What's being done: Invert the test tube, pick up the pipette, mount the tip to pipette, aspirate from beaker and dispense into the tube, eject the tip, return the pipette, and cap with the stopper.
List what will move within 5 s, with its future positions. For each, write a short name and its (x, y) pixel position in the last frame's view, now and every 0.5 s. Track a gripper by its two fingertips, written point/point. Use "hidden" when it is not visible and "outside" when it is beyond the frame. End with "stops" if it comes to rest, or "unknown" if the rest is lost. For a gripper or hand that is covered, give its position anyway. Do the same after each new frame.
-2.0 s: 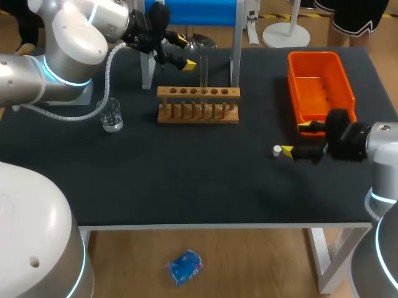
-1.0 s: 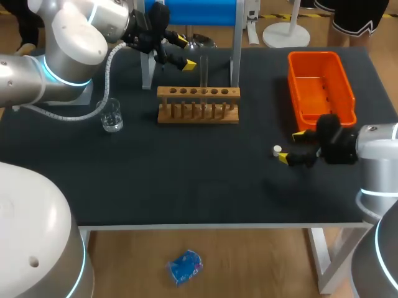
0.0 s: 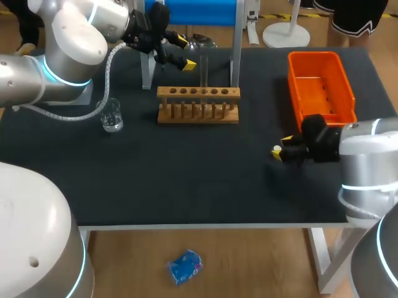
small white stopper: (277, 150) (277, 150) (277, 150) (277, 150) (277, 150) (277, 150) (277, 139) (279, 130) (282, 122) (285, 114) (272, 97)
robot's right gripper: (272, 153)/(280, 144) (270, 152)/(276, 144) (269, 151)/(275, 143) (270, 151)/(275, 145) (272, 151)/(276, 146) (273, 150)/(275, 147) (273, 142)/(275, 139) (275, 126)/(277, 121) (282, 114)/(282, 110) (283, 113)/(283, 109) (280, 111)/(280, 107)

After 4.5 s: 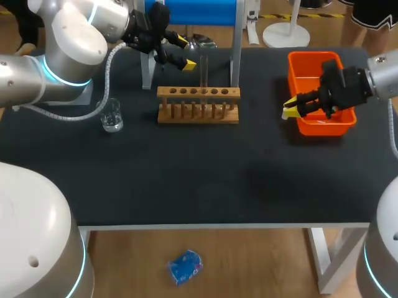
small white stopper: (285, 114) (272, 97) (259, 79) (247, 66) (237, 60) (226, 56) (216, 52) (206, 50) (205, 53) stops
robot's right gripper: (283, 113)/(283, 109) (280, 111)/(280, 107) (264, 83)/(263, 78) (239, 61)/(238, 57) (237, 63)/(236, 58) (228, 62)/(227, 57) (212, 52)/(212, 47) (202, 50)/(201, 46) (201, 54)/(200, 50) (201, 56)/(200, 52) (202, 52)/(201, 48)

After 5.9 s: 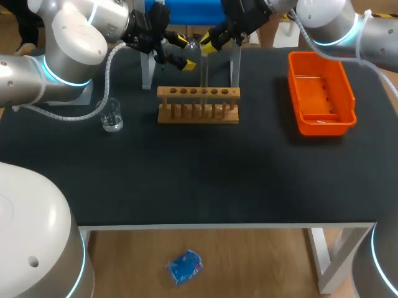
small white stopper: (204, 51) (205, 55) stops
robot's right gripper: (201, 51)/(200, 47) (201, 56)/(200, 52) (202, 58)/(201, 54) (202, 61)/(201, 57) (202, 62)/(202, 58) (203, 62)/(202, 59) (205, 68)/(202, 54) (206, 61)/(201, 41) (206, 60)/(202, 42) (202, 53)/(201, 50) (201, 50)/(201, 50)

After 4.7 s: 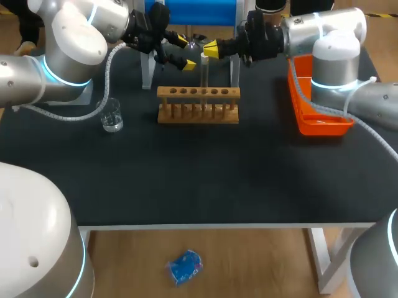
robot's left gripper: (188, 45)/(195, 64) (188, 45)/(195, 64) (188, 45)/(195, 64) (188, 45)/(195, 64) (188, 45)/(195, 64) (188, 45)/(195, 64) (188, 45)/(195, 64) (188, 45)/(195, 64) (188, 45)/(195, 64) (183, 42)/(192, 60) (164, 43)/(180, 60)
robot's right gripper: (201, 51)/(201, 51) (201, 51)/(201, 51) (199, 52)/(199, 52) (197, 53)/(197, 53) (197, 53)/(197, 53) (198, 52)/(198, 52) (200, 44)/(200, 44) (215, 49)/(213, 39) (234, 70)/(231, 49) (242, 80)/(241, 59) (249, 77)/(251, 56)

